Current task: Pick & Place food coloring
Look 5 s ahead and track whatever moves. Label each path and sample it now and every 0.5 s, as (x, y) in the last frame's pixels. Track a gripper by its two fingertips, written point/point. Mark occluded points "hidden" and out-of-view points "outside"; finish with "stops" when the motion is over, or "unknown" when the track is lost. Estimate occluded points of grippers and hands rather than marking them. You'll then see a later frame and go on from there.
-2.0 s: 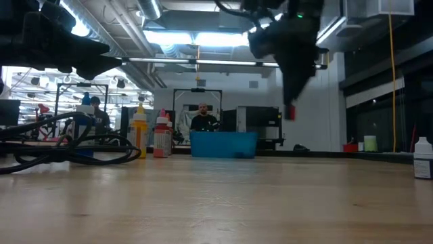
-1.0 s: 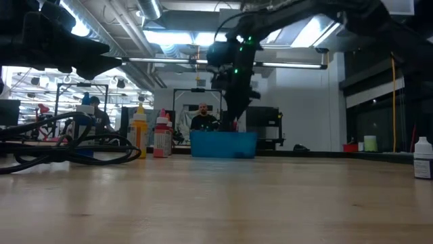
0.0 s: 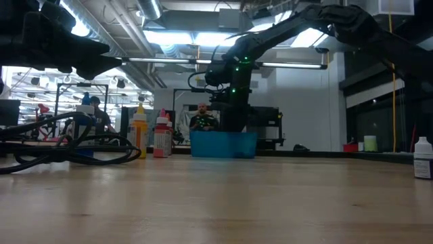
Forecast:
robot's right gripper: (232, 142)/(235, 142) (233, 148)/(237, 148) (235, 149)/(239, 149) (233, 146)/(240, 145) (227, 111)/(234, 112) (218, 70)/(230, 76) (264, 79)/(278, 86) (360, 102)/(371, 105) (406, 150)/(416, 150) (413, 162)/(420, 162) (415, 162)/(418, 162)

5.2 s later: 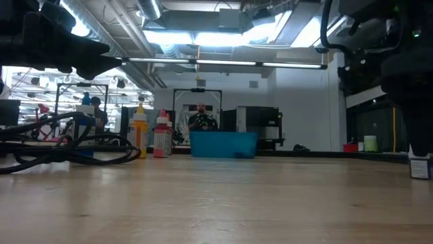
dark food coloring bottle with white cap: (419, 159) (366, 122) (285, 91) (242, 105) (231, 131) hidden hidden hidden hidden hidden hidden
robot's right gripper: (413, 162)/(414, 161) (359, 120)/(359, 122) (282, 93)/(284, 94) (241, 107)/(244, 107) (232, 133)/(234, 133) (231, 142)/(233, 142) (230, 149)/(233, 149) (232, 150)/(237, 149) (228, 136)/(235, 135) (211, 103)/(219, 106) (230, 86)/(242, 94)

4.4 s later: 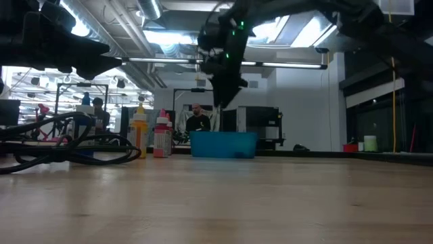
small dark green food coloring bottle: hidden hidden hidden hidden hidden hidden hidden hidden hidden (317, 59) (268, 70)
robot's right gripper: (216, 110)/(223, 112) (217, 88)/(228, 96) (319, 90)/(328, 99) outside outside outside outside outside outside (328, 59)/(329, 63) (261, 70)/(264, 73)

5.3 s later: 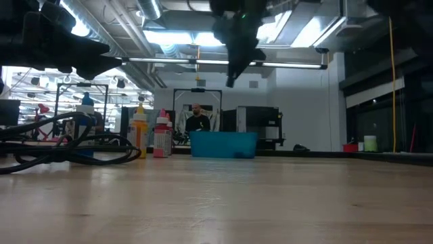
small dark green food coloring bottle: (231, 78) (230, 116) hidden hidden hidden hidden hidden hidden hidden hidden hidden
robot's right gripper: (231, 81)/(234, 83) (228, 117)/(231, 117) (228, 134)/(231, 134) (227, 142)/(230, 142) (226, 146)/(229, 146) (226, 146)/(231, 146) (225, 146)/(231, 146) (223, 133)/(229, 133) (221, 99)/(227, 102) (243, 84)/(249, 93) (387, 112)/(363, 117)

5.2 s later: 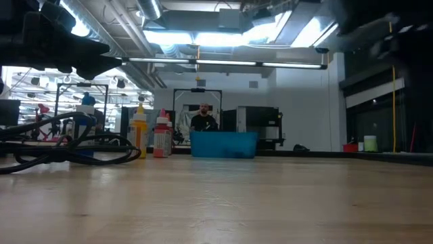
small pink food coloring bottle: hidden hidden hidden hidden hidden hidden hidden hidden (315, 120) (255, 99) (247, 111)
robot's right gripper: outside/(419, 124) outside outside outside outside outside outside outside (292, 119)/(292, 119) (249, 97)/(251, 97) (237, 101)/(240, 101)

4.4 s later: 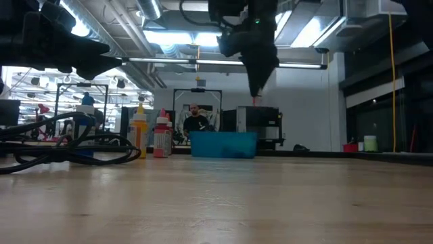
small pink food coloring bottle: (257, 96) (249, 108) (241, 120) hidden hidden hidden hidden hidden hidden hidden hidden
robot's right gripper: (252, 99)/(254, 100) (240, 98)/(243, 99) (235, 125)/(238, 125) (233, 140)/(236, 139) (234, 148)/(236, 147) (233, 149)/(236, 148) (233, 149)/(237, 148) (232, 133)/(237, 132) (230, 109)/(240, 112) (231, 54)/(239, 79) (273, 47)/(273, 82)

